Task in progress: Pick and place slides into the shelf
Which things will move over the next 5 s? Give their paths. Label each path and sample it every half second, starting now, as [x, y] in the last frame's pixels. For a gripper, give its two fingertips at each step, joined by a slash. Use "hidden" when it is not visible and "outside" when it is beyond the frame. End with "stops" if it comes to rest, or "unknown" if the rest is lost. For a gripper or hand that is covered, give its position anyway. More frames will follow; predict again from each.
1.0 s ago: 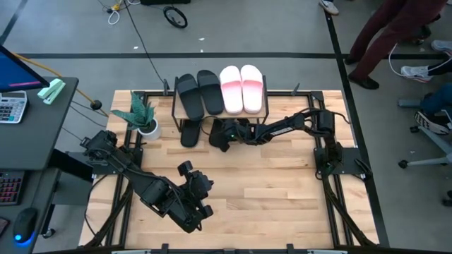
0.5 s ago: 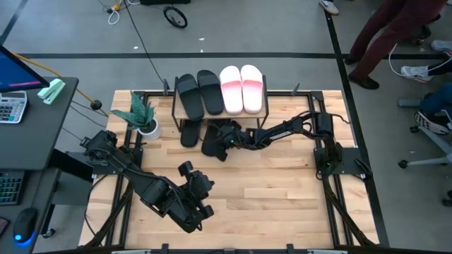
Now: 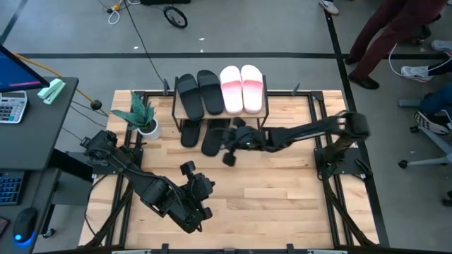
robot's left gripper: [215, 183]/[215, 183] [194, 165]/[195, 167] [172, 166]/[173, 167] [191, 187]/[191, 190] [226, 156]/[226, 158] [196, 151]/[196, 152] [184, 151]/[183, 152] [175, 147]/[175, 148] [170, 142]/[169, 143] [170, 138]/[169, 139] [175, 142]/[175, 144]
robot's right gripper: [214, 140]/[214, 140] [259, 159]/[259, 158] [289, 165]/[288, 164] [289, 165]/[289, 164] [289, 166]/[288, 165] [287, 167]/[287, 167] [287, 168]/[286, 168] [291, 164]/[291, 163] [301, 158]/[301, 157] [297, 161]/[297, 161] [291, 167]/[291, 166]

